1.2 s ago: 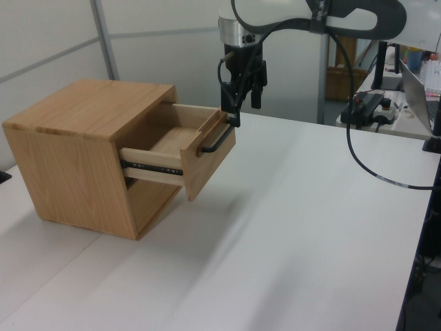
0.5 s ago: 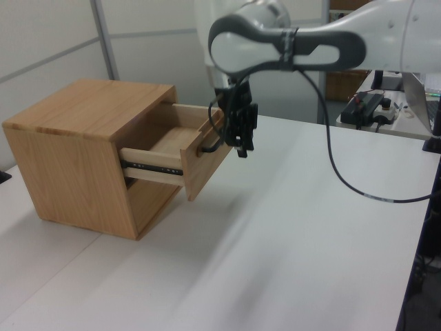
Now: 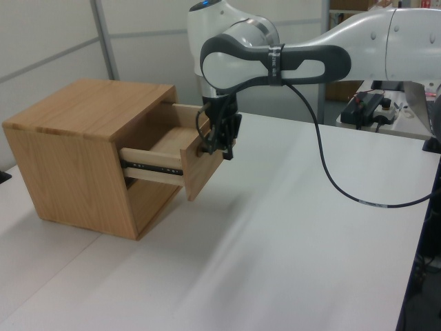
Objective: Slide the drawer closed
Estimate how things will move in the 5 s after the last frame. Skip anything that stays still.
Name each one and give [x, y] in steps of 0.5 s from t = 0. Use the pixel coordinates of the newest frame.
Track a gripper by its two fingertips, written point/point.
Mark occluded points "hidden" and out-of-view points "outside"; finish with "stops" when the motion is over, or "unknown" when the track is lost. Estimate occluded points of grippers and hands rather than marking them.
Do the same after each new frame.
wooden drawer with black handle: [181, 146] [175, 145] [147, 139] [139, 137] stops
gripper: [222, 162]/[222, 162] [192, 160]/[191, 161] [147, 154]/[147, 154] [129, 148]/[129, 148] [139, 148]/[139, 148] [184, 141]/[184, 141] [226, 124]/[220, 129] [244, 112]/[228, 124] [246, 108]/[226, 123] stops

